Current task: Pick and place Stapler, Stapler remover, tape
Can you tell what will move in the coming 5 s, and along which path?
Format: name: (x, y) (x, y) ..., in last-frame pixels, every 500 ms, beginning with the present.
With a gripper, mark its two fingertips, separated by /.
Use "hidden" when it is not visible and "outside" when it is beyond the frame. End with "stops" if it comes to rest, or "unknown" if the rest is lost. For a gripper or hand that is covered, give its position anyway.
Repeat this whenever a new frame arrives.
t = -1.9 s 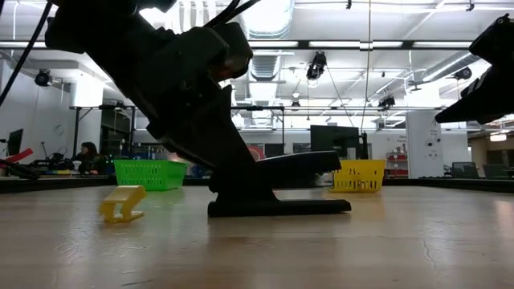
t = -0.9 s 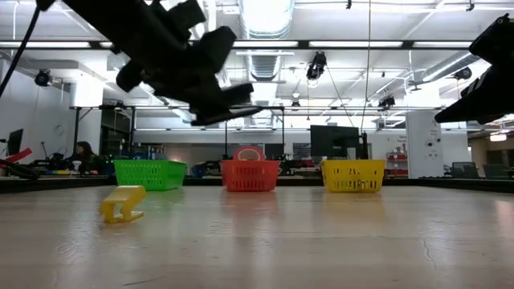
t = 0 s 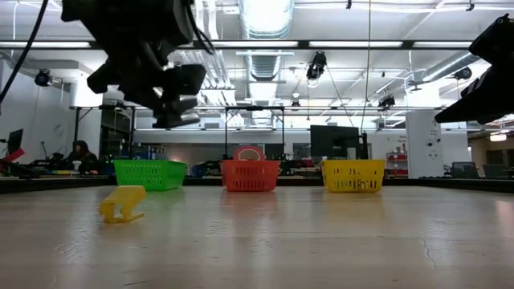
black stapler: (176, 113) (154, 145) (156, 149) (161, 148) (161, 148) (161, 155) (159, 164) (158, 171) (156, 177) stops
robot's left gripper: (166, 107)/(179, 107) (146, 134)/(159, 134) (147, 142)/(161, 141) (152, 140)/(165, 140) (153, 137)/(166, 137) (151, 147)/(164, 148) (155, 150)/(168, 151) (157, 154)/(171, 154) (155, 153)/(175, 153) (180, 137)/(200, 135) (177, 129)/(201, 112)

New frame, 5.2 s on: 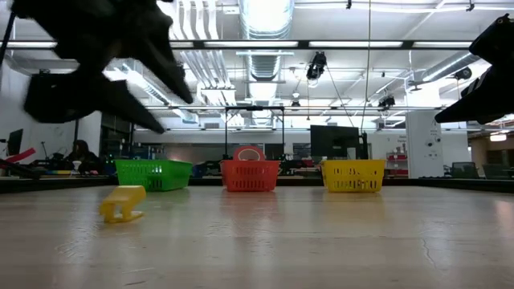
yellow staple remover: (122, 204) (122, 204) (122, 204) (122, 204) (128, 201) (152, 181) (162, 140) (158, 128) hidden hidden hidden
robot's left gripper: (164, 127)/(192, 99) (155, 154)/(189, 128) (118, 176)/(156, 162) (112, 203)/(150, 193) (131, 194)/(150, 190) (162, 176)/(174, 175) (169, 118)/(179, 118) (159, 118)/(167, 122) (143, 143)/(150, 146) (147, 143)/(156, 147) (167, 134)/(182, 137)

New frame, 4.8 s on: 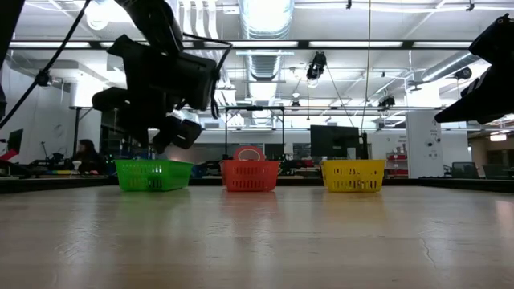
small green stapler: hidden hidden hidden hidden (509, 206) (509, 205) (507, 204) (490, 183) (433, 94) (389, 29) (375, 25)
robot's left gripper: (147, 142)/(161, 148) (234, 94)/(251, 88) (276, 38)/(293, 25) (278, 40)/(295, 27) (282, 39)/(299, 25) (283, 40)/(299, 26) (284, 43)/(301, 30) (287, 43)/(304, 28) (312, 43)/(328, 18) (320, 28)/outside (338, 34)/(355, 1)
robot's right gripper: (436, 119)/(436, 119) (436, 112)/(436, 112) (472, 93)/(472, 93) outside outside outside/(505, 203) outside/(497, 224) outside/(480, 203) (416, 96)/(397, 84) (379, 37)/(371, 25) (364, 37)/(358, 24)

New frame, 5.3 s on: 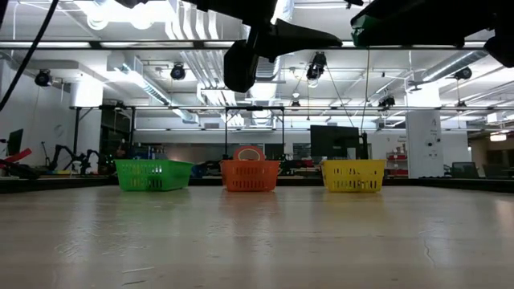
small green stapler: (370, 29) (356, 23) (347, 28) (347, 30) (333, 44) (299, 63) (225, 94) (168, 128) (157, 156) hidden hidden
robot's left gripper: (337, 41)/(355, 5) (337, 41)/(355, 6) (336, 45)/(354, 13) (339, 41)/(350, 22) (336, 45)/(343, 34) (310, 72)/(318, 64) (216, 85)/(224, 84) (157, 136)/(164, 138) (150, 153)/(157, 156) (166, 145)/(180, 149) (282, 73)/(282, 72)
robot's right gripper: (359, 41)/(354, 28) (346, 33)/(341, 21) (335, 40)/(331, 28) (335, 41)/(331, 28) (360, 43)/(354, 24) (391, 70)/(381, 51) (422, 121)/(410, 109) (421, 122)/(418, 119) (419, 120)/(419, 120) (420, 121)/(420, 121) (391, 118)/(391, 118)

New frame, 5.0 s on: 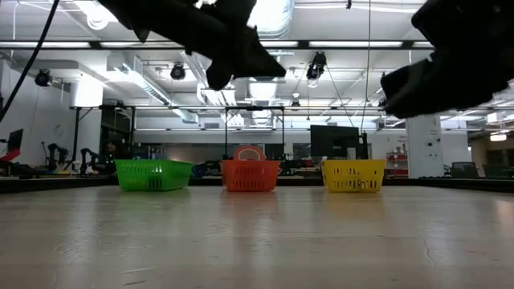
robot's left gripper: (282, 73)/(282, 72) (238, 61)/(238, 61) (176, 64)/(176, 64) (155, 60)/(155, 59) (155, 64)/(154, 61) stops
robot's right gripper: (391, 118)/(391, 118) (402, 71)/(402, 71) (407, 49)/(407, 49) (406, 59)/(406, 59) (409, 89)/(409, 89) (409, 93)/(409, 93) stops

